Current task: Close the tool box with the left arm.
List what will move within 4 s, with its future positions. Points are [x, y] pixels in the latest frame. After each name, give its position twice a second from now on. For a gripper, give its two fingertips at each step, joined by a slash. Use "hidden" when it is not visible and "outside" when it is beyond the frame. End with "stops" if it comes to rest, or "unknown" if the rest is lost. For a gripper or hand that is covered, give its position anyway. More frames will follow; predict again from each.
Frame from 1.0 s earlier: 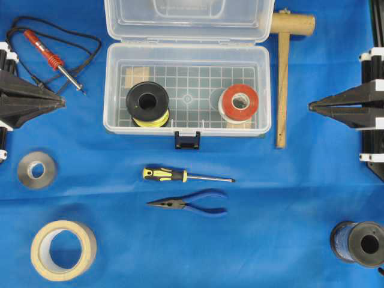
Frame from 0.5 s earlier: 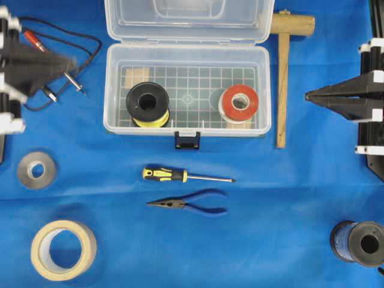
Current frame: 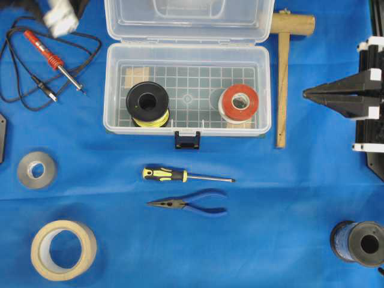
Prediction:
clear plastic tool box lid: [189, 11] [189, 11] [189, 11] [189, 11] [189, 13] [190, 19] [190, 37] [189, 60] [188, 79]
robot's left gripper: outside outside outside outside outside outside/[178, 44] [154, 79]/[157, 127] [126, 58]/[128, 112] [63, 67]/[61, 119]
robot's right gripper: [337, 85]/[337, 76] [335, 79]/[335, 71] [333, 81]/[333, 72] [333, 76]/[333, 68] stops

